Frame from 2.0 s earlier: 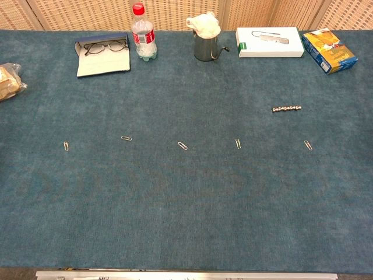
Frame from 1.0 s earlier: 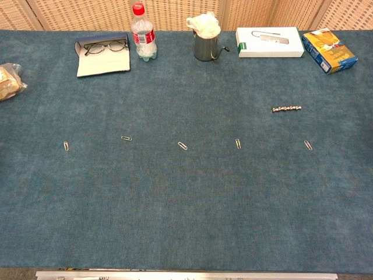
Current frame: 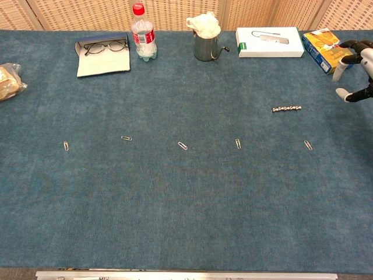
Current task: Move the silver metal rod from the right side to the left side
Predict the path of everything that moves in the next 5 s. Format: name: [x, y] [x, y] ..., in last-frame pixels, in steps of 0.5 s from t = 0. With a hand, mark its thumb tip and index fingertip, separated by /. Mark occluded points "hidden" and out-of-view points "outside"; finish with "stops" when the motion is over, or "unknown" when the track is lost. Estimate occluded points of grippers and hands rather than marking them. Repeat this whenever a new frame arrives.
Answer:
silver metal rod: [287, 108] [287, 108] [287, 108] [287, 108] [287, 108] [287, 108] [287, 108] [287, 110] [288, 107] [307, 116] [323, 129]
right robot hand: [337, 90]/[335, 79] [318, 100]/[316, 91] [308, 103]/[306, 94] [303, 108]/[300, 99] [299, 109]/[297, 102] [296, 110]/[294, 103] [295, 111]/[293, 104] [294, 111]/[292, 106] [297, 107]/[295, 101] [316, 116]/[315, 110] [332, 129]/[331, 122]

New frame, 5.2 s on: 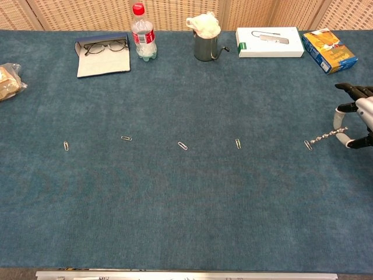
silver metal rod: [329, 135] [325, 137] [314, 131] [286, 123] [266, 126] [253, 129] [240, 116] [209, 87] [170, 77] [138, 76] [135, 98]
paper clip: [308, 145] [308, 145] [298, 140] [271, 133] [254, 136] [242, 139] [229, 127] [198, 100] [160, 92] [130, 92] [141, 114]
paper clip: [238, 143] [238, 143] [238, 143] [238, 143] [238, 143] [237, 142] [228, 128] [196, 101] [159, 93] [129, 92] [141, 114]
right robot hand: [338, 135]/[337, 128] [334, 136]/[333, 130] [322, 131]/[322, 124] [294, 122]/[293, 115] [274, 125]/[272, 119] [260, 127]/[258, 121] [247, 114]/[245, 108] [216, 85]/[213, 78] [177, 75]/[174, 68] [144, 73]/[138, 61] [141, 91]/[116, 38]

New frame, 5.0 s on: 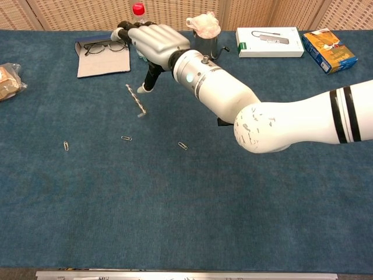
silver metal rod: [136, 99] [122, 95] [121, 95] [121, 95] [121, 95] [121, 95] [121, 95] [121, 95] [121, 95] [118, 98] [117, 99]
paper clip: [142, 114] [124, 106] [122, 106] [122, 106] [122, 106] [122, 106] [122, 106] [122, 106] [122, 106] [125, 106] [126, 107]
paper clip: [142, 114] [124, 106] [122, 106] [122, 106] [122, 106] [122, 106] [122, 106] [122, 106] [122, 106] [125, 106] [126, 107]
right robot hand: [139, 91]/[113, 39] [175, 85]/[151, 24] [250, 70]/[241, 2] [323, 64]/[330, 0] [355, 68]/[367, 0] outside outside outside outside outside outside
left robot hand: outside outside outside [18, 78]/[37, 71] [63, 77]/[86, 72] [89, 75]/[112, 75] [102, 76]/[124, 80] [109, 82]/[129, 86] [107, 85]/[126, 89] [104, 83]/[116, 94] [100, 87]/[113, 93]

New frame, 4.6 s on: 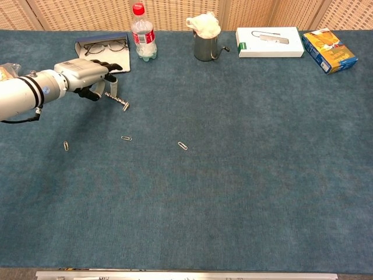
left robot hand: [103, 83]/[114, 96] [99, 88]/[112, 91] [97, 94]/[110, 87] [102, 100]/[108, 86] [108, 101]/[115, 90] [111, 97]/[117, 91] [108, 98]/[115, 92] [108, 100]/[114, 94] [107, 100]/[113, 95] [107, 100]/[111, 96] [105, 100]/[109, 96]

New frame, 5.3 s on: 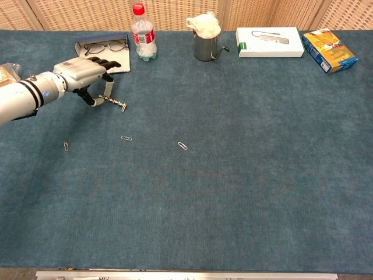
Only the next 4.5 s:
silver metal rod: [112, 100] [114, 101] [112, 103] [105, 104] [103, 116] [109, 122] [112, 125] [97, 115] [51, 102] [45, 107]
paper clip: [124, 107] [125, 111] [124, 116] [118, 117] [115, 129] [121, 135] [123, 136] [110, 127] [64, 112] [51, 116]
paper clip: [124, 107] [125, 111] [124, 116] [118, 117] [115, 129] [121, 135] [123, 136] [110, 127] [64, 112] [51, 116]
paper clip: [126, 138] [126, 138] [126, 138] [126, 138] [126, 138] [126, 138] [124, 136] [110, 126] [64, 111] [51, 116]
left robot hand: [103, 100]/[107, 96] [104, 99]/[107, 95] [102, 100]/[106, 96] [94, 100]/[99, 96] [91, 112]/[96, 108] [98, 119]/[103, 114] [101, 120]/[105, 117] [86, 112]/[90, 107] [32, 94]/[37, 83] [0, 76]/[10, 40]

